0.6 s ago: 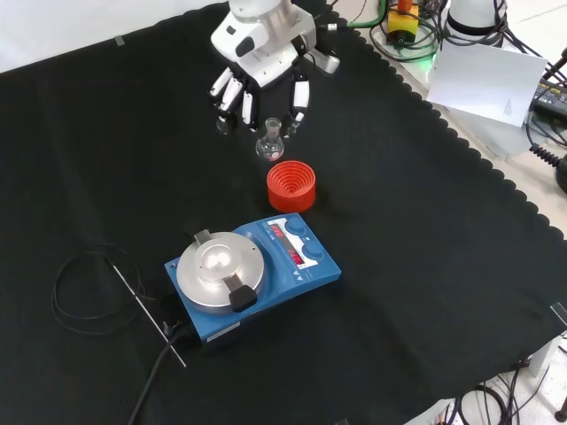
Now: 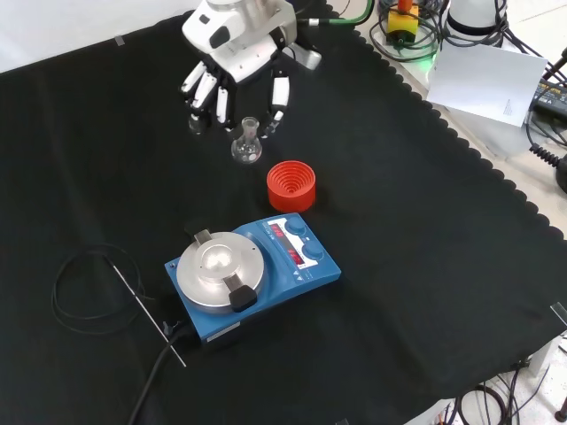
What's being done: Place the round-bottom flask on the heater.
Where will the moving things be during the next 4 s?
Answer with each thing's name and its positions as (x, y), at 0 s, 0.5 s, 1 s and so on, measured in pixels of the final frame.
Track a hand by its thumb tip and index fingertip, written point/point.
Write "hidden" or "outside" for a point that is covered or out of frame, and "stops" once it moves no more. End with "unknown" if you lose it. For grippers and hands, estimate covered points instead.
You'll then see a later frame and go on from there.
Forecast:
clear glass round-bottom flask: (247, 143) (240, 171) (232, 200) (225, 228) (217, 243) (217, 250) stops
white five-fingered robot hand: (265, 135)/(234, 135) (258, 163)/(226, 166) (250, 191)/(218, 196) (243, 219)/(210, 226) (235, 230)/(205, 239) (232, 237)/(203, 247) (244, 232)/(198, 246) (258, 223)/(191, 243) (272, 215)/(185, 241)

